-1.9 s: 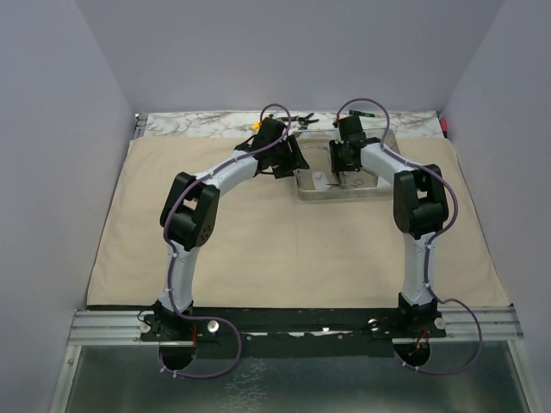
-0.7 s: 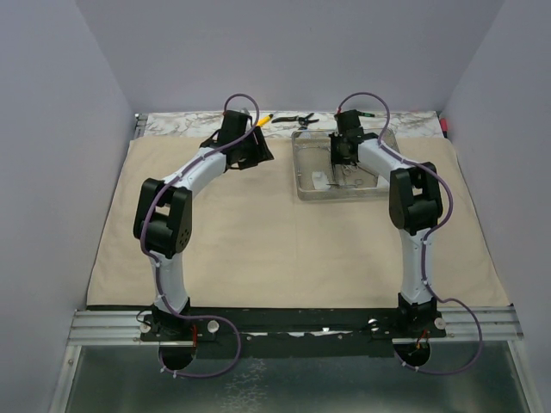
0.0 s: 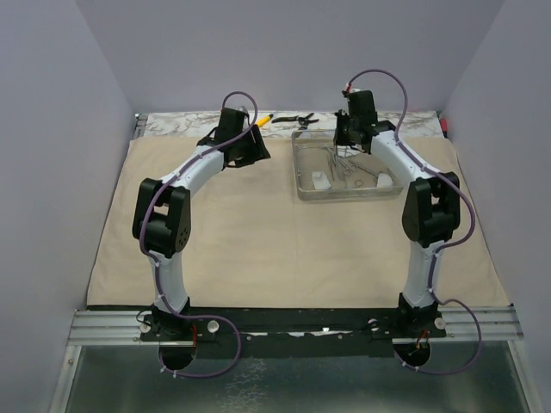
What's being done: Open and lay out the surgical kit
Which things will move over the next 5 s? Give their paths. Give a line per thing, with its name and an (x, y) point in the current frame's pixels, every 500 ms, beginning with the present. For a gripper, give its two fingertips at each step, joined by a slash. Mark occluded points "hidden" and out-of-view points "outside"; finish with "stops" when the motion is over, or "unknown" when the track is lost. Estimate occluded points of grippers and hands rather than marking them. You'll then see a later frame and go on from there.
long metal tweezers: (337, 146) (324, 160) (320, 163) (323, 155) (331, 141) (338, 119) (341, 104) (340, 113) (340, 166) (350, 234) (363, 254)
robot's left gripper: (255, 161)/(269, 156) (269, 154)/(282, 151) (304, 162)/(316, 161) (324, 171)/(328, 171) (335, 155)/(335, 155) (345, 133)/(345, 133) (344, 127)/(344, 127) (344, 127)/(344, 126) (272, 146)/(286, 142) (239, 169)/(256, 165) (238, 171)/(255, 167)
robot's right gripper: (335, 140)/(335, 140) (320, 142)/(320, 142) (323, 141)/(323, 141) (325, 143)/(325, 143) (327, 120)/(342, 132) (341, 92)/(347, 98) (338, 91)/(343, 95) (335, 96)/(335, 96) (336, 151)/(336, 151) (355, 239)/(355, 239) (364, 250)/(364, 250)

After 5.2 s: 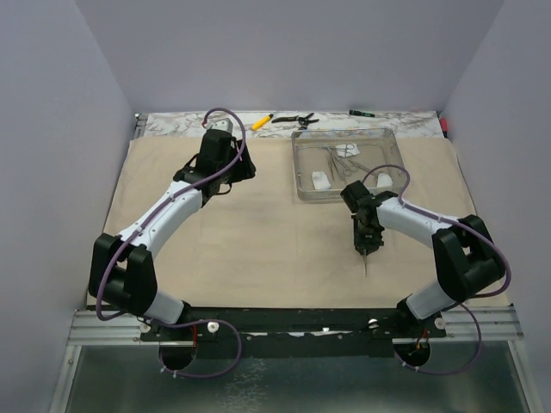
slim metal tweezers: (331, 165) (331, 165) (331, 165) (331, 165) (331, 165) (330, 164) (333, 164) (346, 200) (345, 254) (344, 259) (343, 259)
robot's left gripper: (236, 172)/(254, 168) (233, 171)/(251, 168) (233, 161)/(250, 157) (240, 158)/(256, 153) (241, 158)/(257, 152) (238, 157)/(254, 151) (235, 156)/(251, 150) (232, 169)/(248, 164) (232, 173)/(248, 168) stops
robot's right gripper: (363, 252)/(367, 252) (353, 231)/(365, 232) (330, 157)/(340, 158) (327, 160)/(336, 161) (327, 167)/(332, 167) (329, 164)/(329, 164) (324, 139)/(324, 139) (346, 197)/(346, 197) (346, 256)/(346, 256) stops

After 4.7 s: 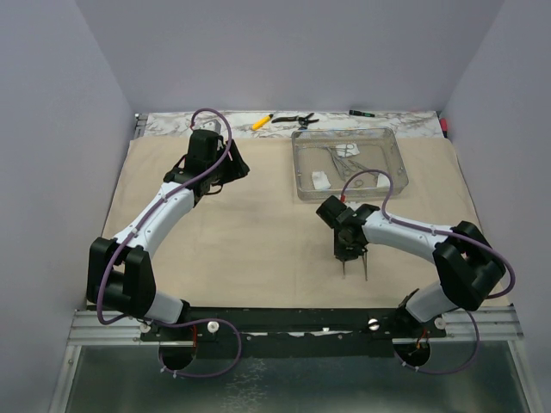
short metal tweezers: (337, 166) (337, 166) (337, 166) (337, 166) (337, 166) (337, 166) (336, 165) (331, 167) (324, 173) (319, 192) (316, 189)
robot's left gripper: (232, 173)/(248, 168) (232, 173)/(248, 168) (228, 172)/(245, 167) (228, 165)/(244, 160) (230, 164)/(246, 158) (230, 165)/(245, 160) (227, 166)/(242, 160) (227, 160)/(242, 154) (262, 176)/(278, 175) (297, 213)/(310, 215) (313, 202)/(326, 205)
robot's right gripper: (343, 258)/(345, 258) (342, 258)/(345, 259) (330, 206)/(350, 206) (336, 152)/(350, 153) (331, 150)/(339, 149) (331, 158)/(336, 157) (333, 158)/(333, 158) (337, 129)/(337, 129) (328, 146)/(328, 146) (320, 178)/(320, 178) (316, 179)/(316, 179)

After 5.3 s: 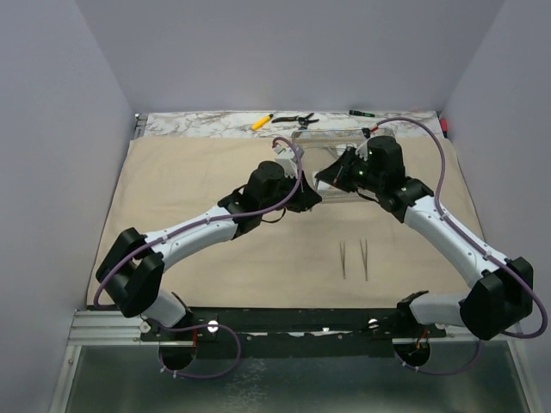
short metal tweezers: (315, 189) (317, 191) (319, 183) (313, 174) (314, 163) (313, 232) (319, 246) (323, 256) stops
robot's left gripper: (322, 198)/(322, 198) (323, 201)/(323, 201) (330, 188)/(330, 188) (325, 177)/(325, 177) (289, 166)/(297, 167) (251, 187)/(266, 188) (244, 192)/(259, 194) (242, 193)/(258, 194) (241, 193)/(257, 195) (240, 193)/(256, 195) (234, 189)/(251, 190)
robot's right gripper: (317, 176)/(318, 176) (318, 170)/(330, 176) (322, 164)/(327, 164) (317, 155)/(317, 155) (314, 149)/(314, 149) (311, 223)/(311, 223) (320, 242)/(320, 242) (322, 249)/(322, 249) (320, 250)/(325, 250) (315, 235)/(326, 236) (345, 161)/(356, 163)

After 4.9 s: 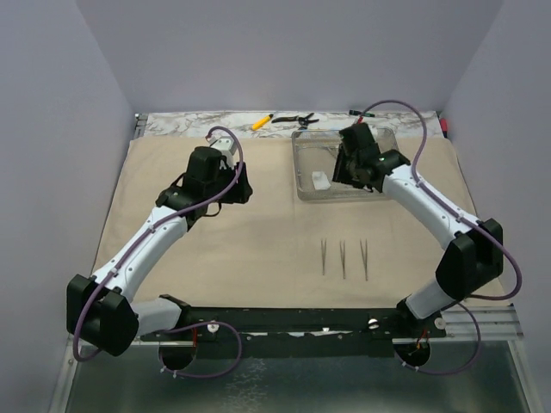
ring-handled metal forceps: (336, 149) (336, 149) (336, 149) (336, 149) (337, 149) (339, 149) (338, 149) (338, 148) (341, 137) (324, 144) (277, 165)
robot's left gripper: (235, 189)/(252, 191) (234, 189)/(250, 188) (236, 189)/(252, 186) (238, 188)/(254, 186) (238, 188)/(254, 186) (237, 187)/(253, 184) (237, 186)/(253, 184) (237, 186)/(252, 183) (234, 180)/(250, 177) (235, 175)/(253, 172) (244, 160)/(263, 158)
robot's right gripper: (336, 177)/(347, 180) (349, 156)/(360, 157) (346, 151)/(356, 150) (344, 153)/(352, 152) (346, 154)/(350, 153) (346, 156)/(352, 156) (347, 156)/(351, 155) (347, 156)/(347, 156) (349, 144)/(349, 144) (333, 150)/(333, 150) (289, 172)/(289, 172)

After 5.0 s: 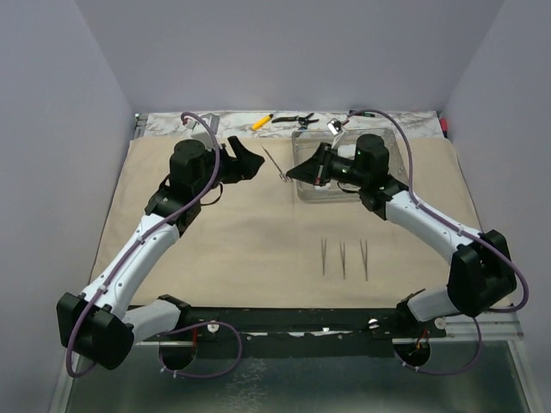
ring-handled metal forceps: (276, 165) (284, 208) (299, 250) (299, 250) (299, 250) (298, 250) (296, 251) (296, 252) (297, 253) stops
robot's left gripper: (243, 161)/(263, 158) (230, 180)/(249, 176) (225, 200)/(243, 196) (222, 204)/(241, 200) (219, 204)/(238, 200) (219, 224)/(238, 218) (213, 240)/(230, 230) (205, 245)/(222, 233) (204, 246)/(221, 234) (205, 239)/(221, 227) (207, 216)/(225, 206)
robot's right gripper: (288, 172)/(288, 172) (288, 213)/(288, 213) (301, 252)/(301, 252) (293, 256)/(293, 256) (286, 251)/(296, 255) (293, 249)/(300, 249) (295, 251)/(296, 251) (294, 252)/(299, 252) (295, 254)/(298, 254) (296, 257)/(306, 256) (329, 180)/(341, 183)

